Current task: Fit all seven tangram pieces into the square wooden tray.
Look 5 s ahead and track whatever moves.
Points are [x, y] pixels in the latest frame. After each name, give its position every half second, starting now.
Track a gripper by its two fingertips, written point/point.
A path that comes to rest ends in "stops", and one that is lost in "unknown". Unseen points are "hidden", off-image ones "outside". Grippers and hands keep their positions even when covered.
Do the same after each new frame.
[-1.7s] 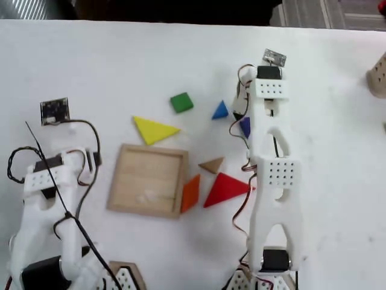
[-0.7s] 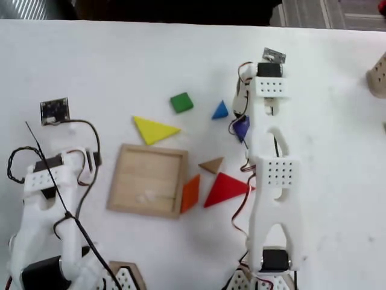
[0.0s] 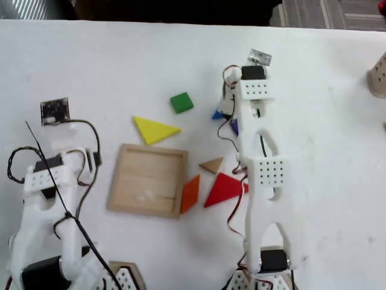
purple triangle: [241, 126] [240, 126] [240, 126] [242, 127] [243, 127] [231, 134] [198, 157] hidden hidden [171, 167] [171, 167]
left gripper: [77, 170]/[82, 170] [77, 170]/[82, 170] [77, 170]/[82, 170] [77, 170]/[82, 170] [77, 170]/[82, 170] [77, 170]/[82, 170] [77, 170]/[82, 170] [77, 170]/[82, 170] [77, 170]/[82, 170] [77, 170]/[82, 170] [87, 170]/[92, 169]
right gripper: [229, 119]/[247, 125] [227, 123]/[247, 126] [226, 126]/[247, 126] [230, 126]/[250, 127] [232, 125]/[250, 127] [218, 134]/[236, 134] [187, 160]/[203, 155] [168, 172]/[183, 163] [179, 170]/[194, 160] [213, 163]/[229, 156] [251, 185]/[267, 181]

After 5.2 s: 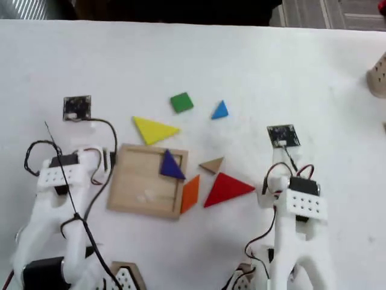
purple triangle: [171, 167] [171, 167] hidden hidden [148, 167] hidden hidden hidden hidden hidden hidden
left gripper: [92, 169]/[97, 169] [149, 169]/[154, 170] [167, 167]/[172, 169] [154, 167]/[159, 169] [140, 169]/[145, 170] [144, 174]/[149, 176] [144, 174]/[149, 175] [135, 168]/[139, 170] [125, 163]/[130, 164] [101, 159]/[105, 159] [77, 156]/[81, 155]
right gripper: [264, 197]/[280, 195] [267, 207]/[282, 204] [266, 208]/[281, 204] [266, 208]/[281, 204] [266, 208]/[281, 204] [266, 208]/[281, 204] [266, 208]/[281, 204] [266, 208]/[281, 204] [266, 208]/[281, 204] [245, 205]/[261, 200] [225, 202]/[240, 196]

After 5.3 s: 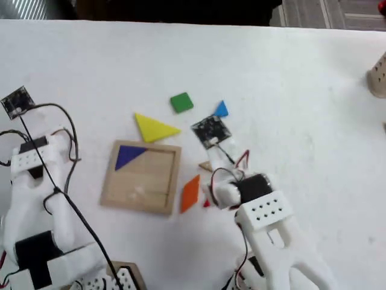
orange parallelogram: [191, 193] hidden [194, 195] [194, 196] [195, 196] [196, 197] [197, 197] [182, 190] [168, 183] [157, 177] [158, 176]
right gripper: [212, 200]/[228, 193] [182, 203]/[197, 196] [184, 200]/[200, 193] [186, 199]/[201, 192] [187, 201]/[200, 191] [189, 203]/[199, 191] [191, 204]/[198, 190] [176, 197]/[186, 185] [161, 190]/[173, 179] [152, 182]/[165, 173] [166, 172]/[179, 163]

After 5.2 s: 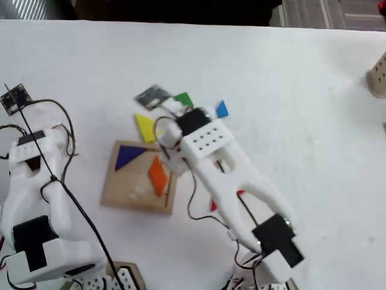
orange parallelogram: [158, 176] hidden hidden hidden hidden [131, 192] [132, 191] [133, 191] [134, 187] [137, 181] [144, 180]
left gripper: [60, 150]/[64, 148] [98, 162]/[102, 161] [136, 173]/[141, 174] [164, 182]/[169, 184] [151, 178]/[156, 180] [138, 174]/[143, 175] [133, 174]/[138, 175] [128, 185]/[133, 187] [122, 183]/[127, 185] [118, 170]/[122, 171] [130, 173]/[135, 174]
right gripper: [172, 168]/[185, 159] [198, 176]/[211, 169] [224, 185]/[238, 179] [245, 192]/[259, 187] stops

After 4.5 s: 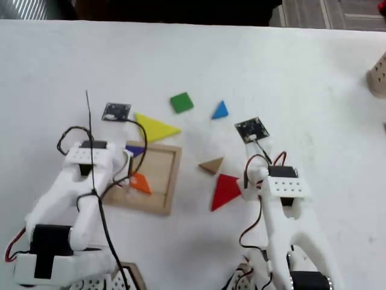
purple triangle: [128, 153] [128, 153] [128, 153] [128, 153] [128, 153] hidden hidden hidden hidden [119, 153] hidden
orange parallelogram: [137, 181] [144, 180] [146, 181] hidden hidden hidden hidden [117, 176] [112, 176] hidden hidden
square wooden tray: [141, 177] [141, 177] [141, 177] [141, 177] [141, 177] [141, 177] [139, 177] [135, 176] [130, 176] stops
left gripper: [118, 170]/[122, 171] [130, 173]/[135, 174] [140, 184]/[145, 185] [147, 186]/[152, 187] [133, 187]/[138, 189] [132, 177]/[136, 179] [130, 169]/[135, 171] [125, 166]/[130, 167] [124, 181]/[129, 183] [131, 201]/[136, 204] [128, 198]/[134, 201]

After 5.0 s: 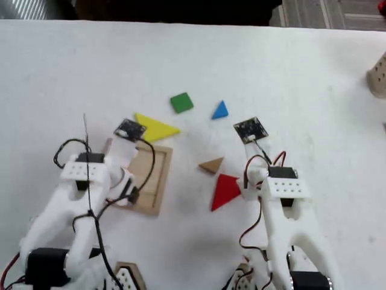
left gripper: [128, 198]/[134, 201] [121, 190]/[126, 193] [131, 179]/[136, 182] [170, 171]/[175, 174] [207, 176]/[211, 180] [231, 181]/[236, 185] [236, 170]/[239, 173] [233, 152]/[235, 155] [245, 152]/[247, 155] [245, 157]/[247, 160] [235, 156]/[237, 159]
right gripper: [245, 192]/[259, 187] [245, 192]/[259, 187] [245, 192]/[259, 187] [266, 190]/[280, 188] [289, 189]/[303, 191] [294, 190]/[308, 192] [271, 196]/[285, 195] [245, 178]/[260, 176] [228, 161]/[242, 161] [256, 147]/[264, 147] [290, 143]/[295, 144]

